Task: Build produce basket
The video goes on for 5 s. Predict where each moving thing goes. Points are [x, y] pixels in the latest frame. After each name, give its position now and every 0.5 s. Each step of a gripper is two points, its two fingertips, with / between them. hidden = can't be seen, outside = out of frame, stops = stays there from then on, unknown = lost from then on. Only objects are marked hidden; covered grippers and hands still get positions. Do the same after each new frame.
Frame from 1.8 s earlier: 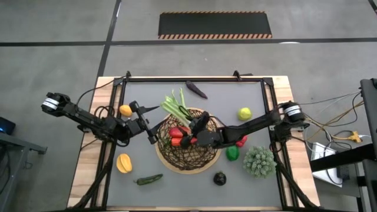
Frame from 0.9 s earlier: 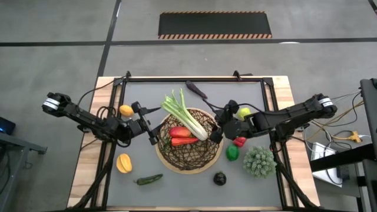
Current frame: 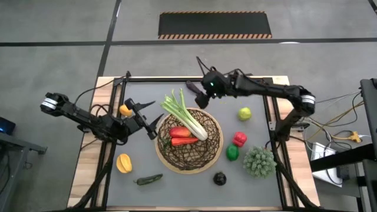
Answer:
purple eggplant: [196, 90] [196, 90] [196, 90] [196, 90] [196, 90] [196, 90] [196, 90] [196, 90] [195, 86] [195, 73] [198, 79]
robot's right gripper: [198, 94]/[203, 89] [203, 88]/[208, 82] [198, 91]/[201, 84] [197, 91]/[200, 84] [199, 94]/[202, 88] [199, 94]/[201, 88] [200, 95]/[202, 89] [202, 97]/[204, 92] [203, 94]/[203, 94] [205, 79]/[205, 78] [206, 93]/[206, 93]

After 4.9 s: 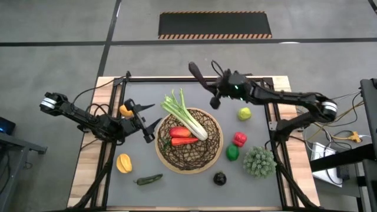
purple eggplant: [197, 74] [199, 100] [201, 125] [200, 125] [200, 126] [199, 127] [195, 129] [191, 130] [193, 132] [197, 140] [197, 143]
robot's left gripper: [155, 105]/[161, 116] [161, 117]/[164, 131] [178, 118]/[181, 132] [194, 112]/[197, 125] [195, 116]/[198, 126] [197, 118]/[198, 126] [195, 119]/[197, 127] [192, 122]/[194, 129] [196, 123]/[197, 130] [205, 131]/[206, 138] [207, 132]/[207, 139]
robot's right gripper: [206, 87]/[206, 87] [208, 116]/[208, 116] [206, 132]/[206, 131] [206, 132]/[206, 132] [206, 132]/[206, 132] [206, 135]/[206, 126] [211, 135]/[211, 123] [218, 133]/[218, 123] stops

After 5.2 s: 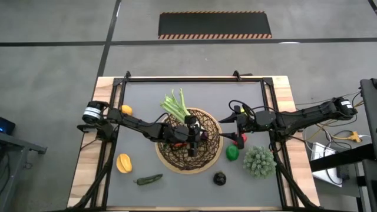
green apple: [244, 114] [244, 114] [244, 114] hidden [244, 114] [244, 114] [244, 115] [244, 115] hidden hidden [223, 115]
robot's left gripper: [207, 132]/[208, 139] [207, 130]/[207, 140] [207, 129]/[207, 140] [200, 128]/[200, 139] [191, 123]/[191, 134] [189, 119]/[189, 131] stops
robot's right gripper: [219, 134]/[219, 123] [219, 134]/[219, 123] [219, 133]/[219, 123] [219, 128]/[220, 119] [229, 116]/[236, 111] [237, 112]/[248, 109] [239, 113]/[250, 111] [240, 114]/[249, 112] [241, 114]/[249, 112] [235, 105]/[242, 102] [223, 116]/[227, 112]

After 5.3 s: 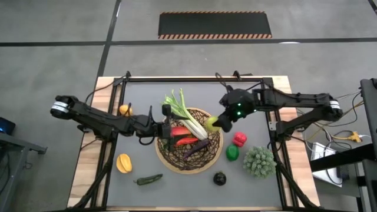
green apple: [213, 124] [205, 130] [203, 135] [203, 135] [202, 135] [199, 131] [190, 124] [187, 122] [188, 122] [189, 122] [193, 122]
robot's left gripper: [190, 119]/[191, 133] [201, 129]/[200, 143] [202, 129]/[201, 143] [202, 131]/[201, 143] [202, 131]/[201, 142] [196, 125]/[197, 137] [183, 116]/[185, 127] [182, 113]/[184, 125] [182, 113]/[184, 124] [183, 113]/[184, 125] [184, 115]/[186, 128]
robot's right gripper: [213, 125]/[217, 119] [205, 132]/[209, 126] [203, 135]/[206, 129] [203, 136]/[205, 129] [203, 135]/[206, 128] [209, 122]/[210, 113] [205, 130]/[204, 118] [198, 133]/[199, 118] [190, 129]/[192, 113] [191, 127]/[192, 116] [194, 128]/[195, 117]

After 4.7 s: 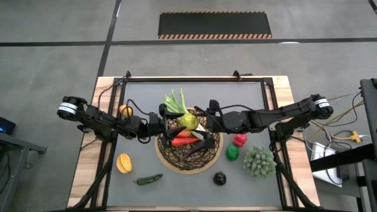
green apple: [189, 122] [195, 122] [200, 130] [202, 137] [200, 139] [197, 139] stops
robot's left gripper: [184, 115]/[185, 126] [184, 114]/[186, 128] [177, 108]/[181, 124] [173, 105]/[178, 121] [172, 105]/[178, 120] [167, 104]/[173, 119] [162, 102]/[168, 118] stops
robot's right gripper: [191, 127]/[193, 116] [197, 128]/[199, 117] [201, 134]/[203, 125] [203, 142]/[205, 133] [199, 143]/[201, 134] [194, 142]/[196, 133] [194, 144]/[196, 133] [194, 145]/[196, 132] [192, 141]/[194, 130] [189, 135]/[190, 132] [190, 135]/[190, 135]

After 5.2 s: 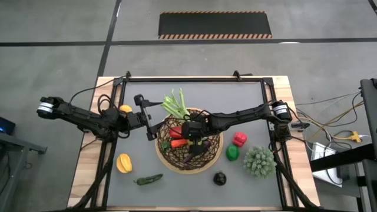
robot's left gripper: [163, 103]/[168, 118] [163, 103]/[168, 118] [163, 103]/[168, 118] [167, 107]/[171, 122] [171, 105]/[175, 119] [151, 103]/[154, 117] [135, 98]/[135, 111] [130, 104]/[128, 116] [128, 106]/[126, 117] [129, 105]/[128, 116] [128, 106]/[127, 114]
robot's right gripper: [189, 136]/[189, 136] [189, 134]/[189, 134] [193, 131]/[193, 131] [207, 138]/[207, 138] [211, 139]/[211, 139] [214, 139]/[214, 139] [214, 140]/[214, 140] [215, 143]/[215, 143] stops

